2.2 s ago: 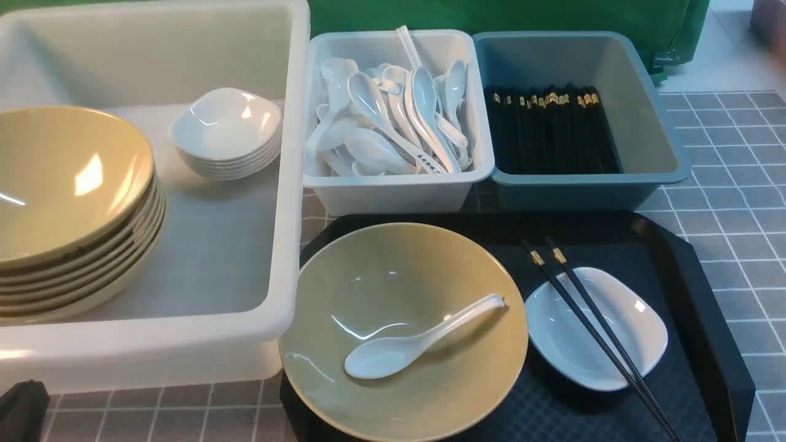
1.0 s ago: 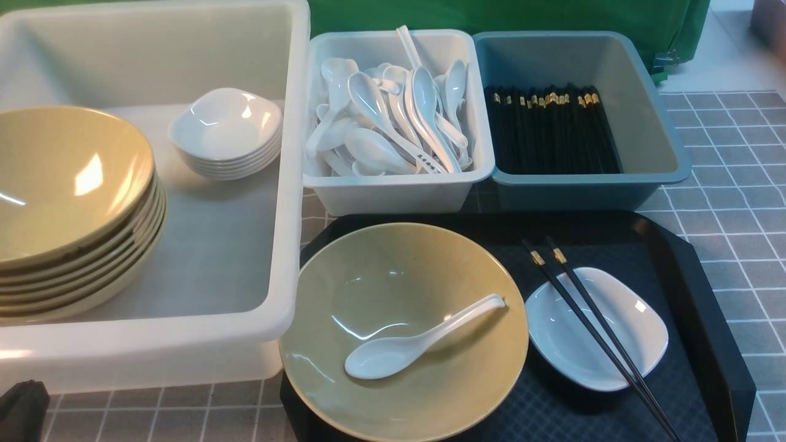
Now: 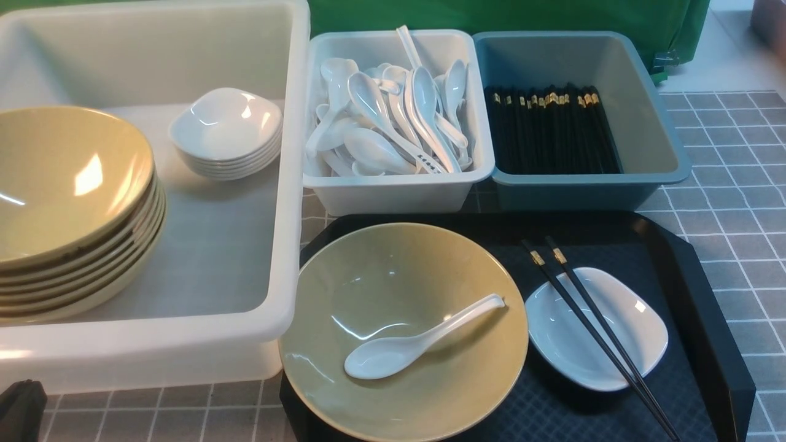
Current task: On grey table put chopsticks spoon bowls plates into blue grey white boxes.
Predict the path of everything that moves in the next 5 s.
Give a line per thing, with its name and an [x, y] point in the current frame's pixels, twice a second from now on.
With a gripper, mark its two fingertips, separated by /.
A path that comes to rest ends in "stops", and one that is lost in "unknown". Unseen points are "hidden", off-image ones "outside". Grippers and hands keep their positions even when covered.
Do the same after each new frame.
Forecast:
pair of black chopsticks: [602, 335] [602, 335] [602, 335] [602, 335] [602, 335] [602, 335] [602, 335] [606, 323] [615, 294] [610, 195] [593, 82]
robot's left gripper: [33, 394]/[33, 394] [28, 341]/[28, 341] outside [45, 260]/[45, 260] [215, 307]/[215, 307] [376, 297]/[376, 297] [371, 297]/[371, 297] [374, 290]/[374, 290] [371, 290]/[371, 290] [432, 192]/[432, 192] [420, 57]/[420, 57]
robot's right gripper: outside outside outside outside [783, 361]/outside [649, 312]/[678, 295] [576, 324]/[619, 300] [574, 328]/[601, 314] [589, 321]/[601, 314] [571, 147]/[585, 141] [565, 4]/[579, 3]

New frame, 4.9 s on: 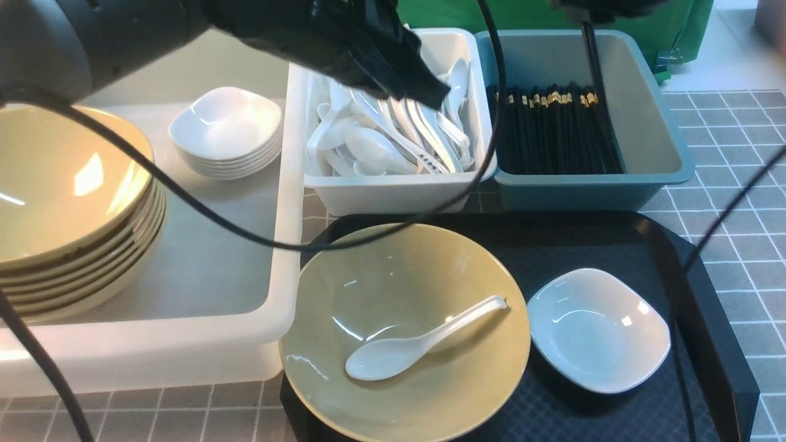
pair of black chopsticks: [598, 79] [575, 93] [574, 126] hidden hidden hidden hidden hidden [574, 133] stops
white soup spoon: [418, 343] [418, 343] [418, 343] [418, 343] [416, 338] [414, 331] [412, 272] [411, 176] [410, 81] [382, 71] [377, 71]
robot's left gripper: [419, 77]/[419, 77] [419, 67]/[419, 67] [359, 55]/[359, 55] [214, 229]/[214, 229] [216, 296]/[216, 296] [226, 328]/[226, 328] [240, 304]/[240, 304] [270, 168]/[270, 168] [272, 155]/[272, 155] [267, 174]/[267, 174] [297, 132]/[298, 132]
robot's right gripper: [569, 18]/[583, 16] [563, 91]/[575, 92] [569, 88]/[605, 78] [507, 156]/[533, 122] [458, 330]/[452, 282] [462, 354]/[456, 325] [439, 235]/[439, 223] [478, 70]/[485, 59] [428, 84]/[438, 79] [441, 96]/[483, 71] [450, 47]/[471, 33]

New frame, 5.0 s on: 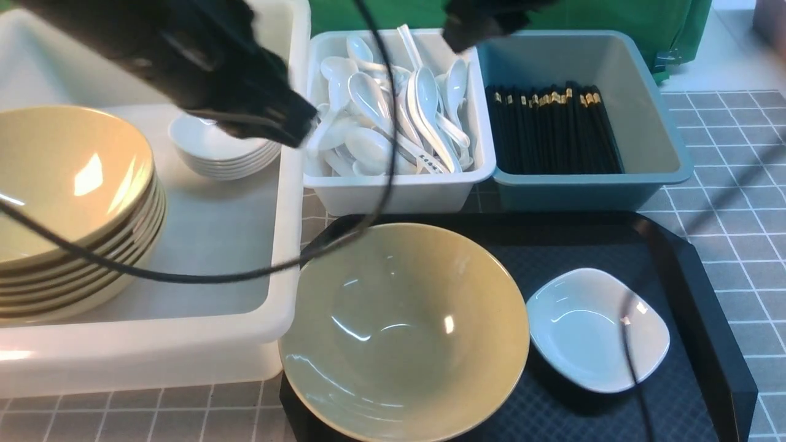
large beige bowl: [404, 331] [404, 331] [427, 339] [450, 346] [345, 131] [84, 96] [23, 149] [24, 175] stops
robot's left gripper: [297, 132]/[298, 132] [397, 188]/[420, 209] [397, 225]/[411, 254] [403, 264]/[405, 268] [318, 58]/[320, 59] outside outside outside outside [355, 165]/[388, 183] [524, 268]/[552, 289]
robot's right gripper: [450, 47]/[471, 33] [626, 173]/[631, 167] [707, 273]/[713, 265] [697, 271]/[704, 262] [646, 231]/[652, 221] [440, 266]/[444, 251] [434, 271]/[438, 255] [438, 272]/[441, 254] [440, 266]/[443, 247] [647, 291]/[656, 273] outside

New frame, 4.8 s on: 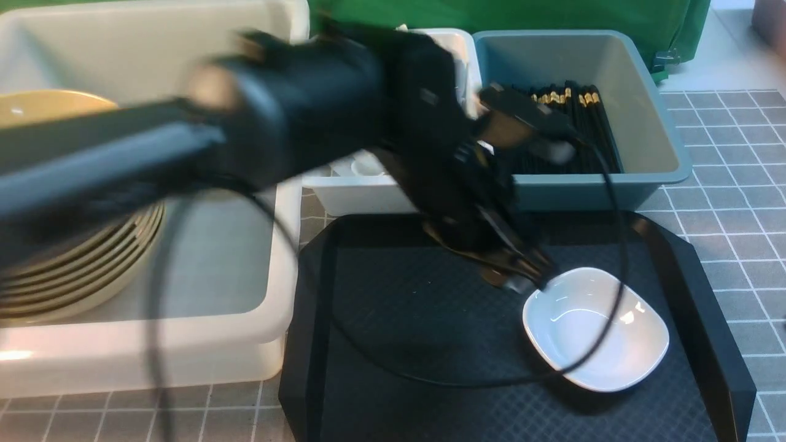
small white dish: [597, 329] [597, 329] [605, 344] [376, 119] [259, 48] [219, 80] [210, 104] [226, 123] stops
robot's left gripper: [490, 252]/[520, 275] [535, 291]/[562, 310] [563, 312]/[567, 314] [402, 65]/[404, 65] outside [184, 59]/[185, 59] [181, 83]/[212, 91] outside/[188, 13] outside outside outside
robot's right gripper: outside outside outside [656, 281]/[659, 277] [493, 193]/[495, 189] [435, 177]/[437, 173] [427, 203]/[428, 199] [447, 221]/[448, 217] [517, 133]/[520, 128] [592, 91]/[596, 86] [755, 135]/[759, 128]

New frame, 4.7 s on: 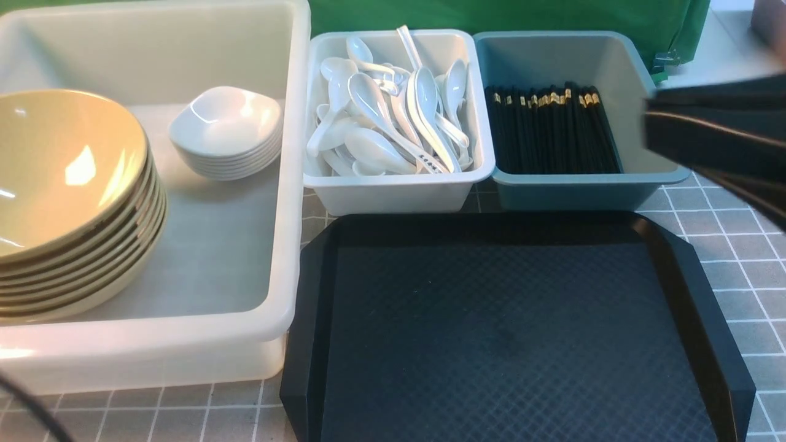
robot's right gripper: [646, 125]/[649, 120] [753, 146]/[757, 138] [746, 158]/[752, 148] [728, 192]/[733, 185] outside outside outside stops

